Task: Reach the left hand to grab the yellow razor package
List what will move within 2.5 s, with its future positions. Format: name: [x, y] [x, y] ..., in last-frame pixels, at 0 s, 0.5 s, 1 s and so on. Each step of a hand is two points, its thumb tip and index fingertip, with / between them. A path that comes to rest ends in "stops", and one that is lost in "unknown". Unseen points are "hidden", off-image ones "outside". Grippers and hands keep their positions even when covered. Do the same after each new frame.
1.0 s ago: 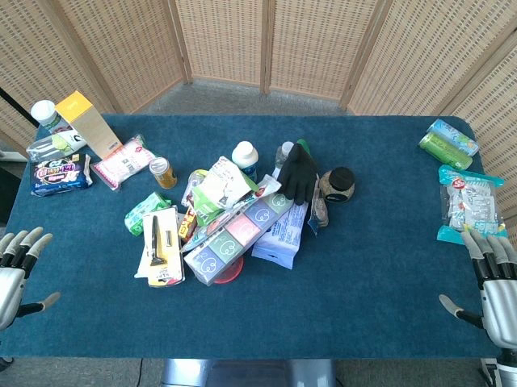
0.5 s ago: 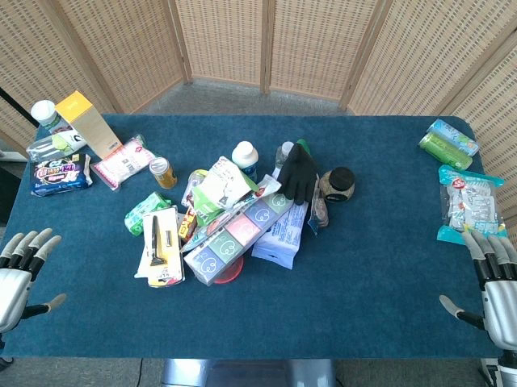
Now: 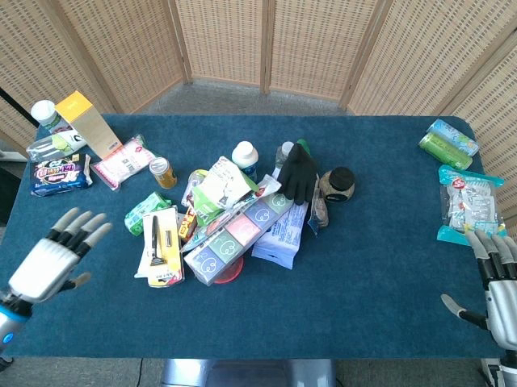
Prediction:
left hand: [90, 276]/[111, 225] [156, 256]/[174, 232] [167, 257]/[183, 235] [171, 252]/[189, 237] [166, 251]/[179, 237] [161, 249]/[172, 233]
right hand: [443, 296]/[467, 231] [449, 293]/[479, 230] [452, 293]/[484, 230] stops

